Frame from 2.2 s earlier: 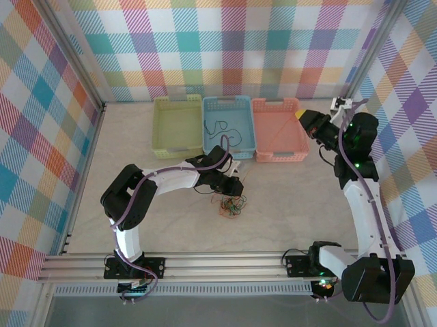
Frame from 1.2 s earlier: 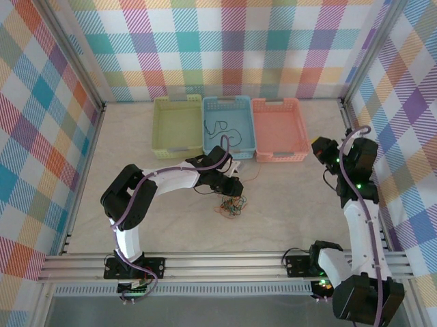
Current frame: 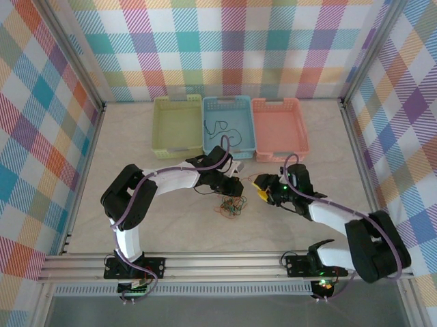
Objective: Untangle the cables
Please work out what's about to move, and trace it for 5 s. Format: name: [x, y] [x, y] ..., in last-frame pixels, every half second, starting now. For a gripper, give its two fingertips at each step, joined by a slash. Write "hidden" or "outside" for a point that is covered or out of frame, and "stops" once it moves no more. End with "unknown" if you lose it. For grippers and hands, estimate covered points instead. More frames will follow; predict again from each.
orange cable: [240, 191] [240, 191] [240, 191] [240, 191] [240, 191] [240, 191] [243, 190] [250, 183] [254, 179] stops
robot's left gripper: [240, 194]/[242, 194] [240, 194]/[242, 194] [240, 194]/[242, 194] [240, 194]/[242, 194] [240, 194]/[243, 194] [240, 194]/[243, 195] [240, 194]/[243, 195] [241, 195]/[243, 195] [241, 195]/[243, 195] [239, 197]/[242, 198] [239, 183]/[248, 186]
robot's right gripper: [253, 182]/[257, 190] [247, 175]/[251, 184] [242, 166]/[245, 176] [247, 168]/[250, 178] [247, 172]/[250, 182] [242, 172]/[245, 182] [240, 173]/[241, 176] [256, 161]/[256, 161] [261, 155]/[261, 155] [260, 162]/[260, 162] [261, 162]/[261, 162]

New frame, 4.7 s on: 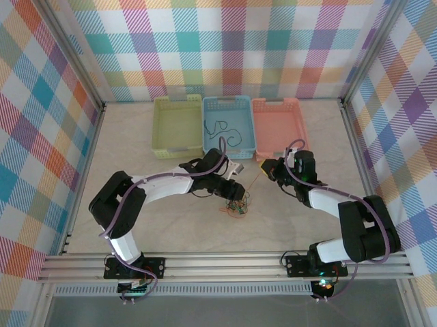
orange cable: [255, 182] [253, 181] [253, 181] [253, 181] [253, 181] [257, 181] [263, 177] [270, 174] [279, 176] [286, 179] [287, 190]
tangled bundle of green, black and orange cables: [238, 204] [240, 201] [241, 199] [241, 199] stops
robot's left gripper: [238, 195]/[244, 196] [246, 175]/[255, 180] [250, 179]/[257, 183] [254, 176]/[261, 181] [256, 178]/[260, 180] [253, 183]/[255, 184] stops
robot's right gripper: [260, 164]/[260, 164] [261, 161]/[261, 161] [261, 160]/[261, 161] [261, 159]/[261, 160] [261, 160]/[261, 160] [264, 161]/[264, 162] [272, 158]/[272, 158] [287, 158]/[287, 158] [303, 163]/[303, 163] [317, 173]/[317, 173] [314, 171]/[319, 178]

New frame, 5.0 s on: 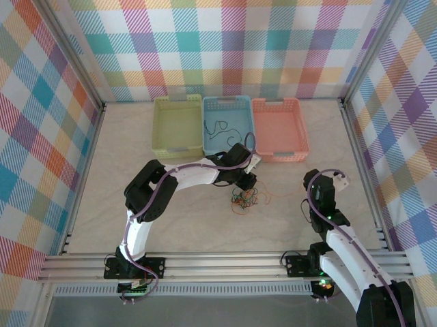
orange cable: [287, 190] [284, 199] [284, 199] [284, 199] [284, 197] [285, 195] [285, 189] [286, 183] [291, 176] [299, 170] [311, 153]
robot's right gripper: [315, 171]/[319, 178] [288, 162]/[295, 171] [266, 171]/[270, 180] [262, 178]/[265, 188] [256, 180]/[258, 190] [261, 181]/[261, 181] [273, 172]/[273, 172] [276, 166]/[276, 166] [291, 145]/[291, 146] [301, 138]/[301, 138] [311, 113]/[311, 113]

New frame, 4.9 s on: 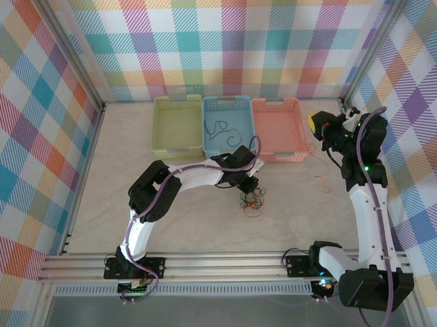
orange cable: [314, 155] [297, 144] [291, 156] [290, 156] [290, 157] [289, 160] [286, 161] [265, 149] [233, 130] [200, 110] [188, 112]
robot's left gripper: [253, 186]/[255, 187] [249, 185]/[255, 189] [249, 167]/[260, 175] [260, 170]/[270, 182] [275, 161]/[288, 175] [288, 160]/[296, 169] [293, 159]/[294, 160] [270, 155]/[271, 155] [237, 113]/[237, 113] [197, 62]/[198, 62] [175, 73]/[176, 73]
robot's right gripper: [310, 115]/[310, 115] [308, 107]/[308, 108] [295, 122]/[295, 123] [293, 124]/[293, 124] [292, 124]/[292, 124] [290, 127]/[290, 127] [289, 130]/[289, 130] [296, 133]/[300, 145] [292, 175]/[299, 186] [290, 177]/[298, 188] [290, 177]/[297, 189]

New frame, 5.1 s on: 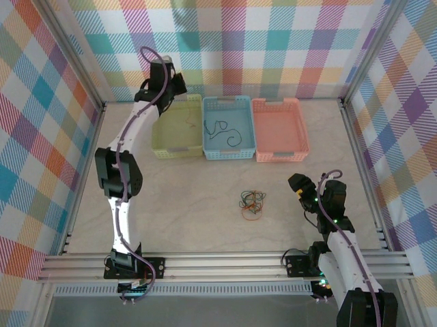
orange cable: [188, 115] [186, 132] [180, 134] stops
tangled bundle of green, black and orange cables: [252, 203] [252, 203] [252, 203] [252, 203] [252, 203] [252, 203] [252, 203] [253, 203] [254, 203] [255, 204] [254, 188]
robot's left gripper: [178, 82]/[179, 81] [178, 122]/[188, 118] [173, 122]/[185, 117] [211, 174]/[220, 171] [222, 177]/[230, 174] [234, 190]/[242, 187] [240, 191]/[245, 189] [243, 193]/[246, 192] [248, 192]/[249, 191] [250, 192]/[250, 192] [253, 175]/[253, 175]
robot's right gripper: [289, 177]/[297, 189] [288, 177]/[295, 189] [289, 176]/[296, 188] [283, 175]/[288, 184] [257, 186]/[263, 192] [257, 184]/[263, 188] [258, 184]/[265, 188] [259, 183]/[266, 187] [259, 183]/[266, 187] [260, 183]/[267, 187] [260, 178]/[267, 179]

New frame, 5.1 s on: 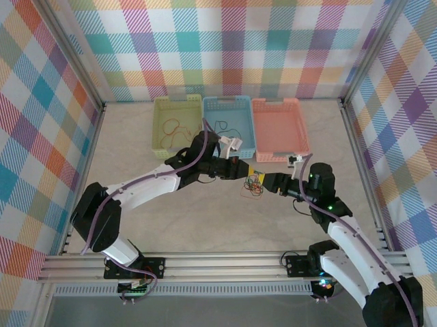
tangled bundle of green, black and orange cables: [253, 185] [250, 180] [247, 175] [244, 172] [241, 171] [238, 175] [236, 178] [236, 176] [237, 172] [233, 183] [231, 184]
robot's left gripper: [253, 173]/[253, 173] [251, 172]/[251, 172] [250, 170]/[250, 170] [246, 166]/[246, 166] [240, 169]/[240, 169] [237, 169]/[237, 169] [238, 170]/[238, 170] [240, 169]/[241, 169] [242, 170]/[242, 170] [238, 176]/[239, 176] [233, 175]/[234, 175]
robot's right gripper: [259, 177]/[266, 177] [246, 184]/[253, 181] [245, 180]/[252, 178] [250, 176]/[260, 176] [255, 173]/[267, 174] [255, 178]/[265, 169] [245, 172]/[253, 164] [239, 165]/[248, 156] [238, 158]/[249, 152] [255, 154]/[267, 154] [251, 158]/[262, 154]

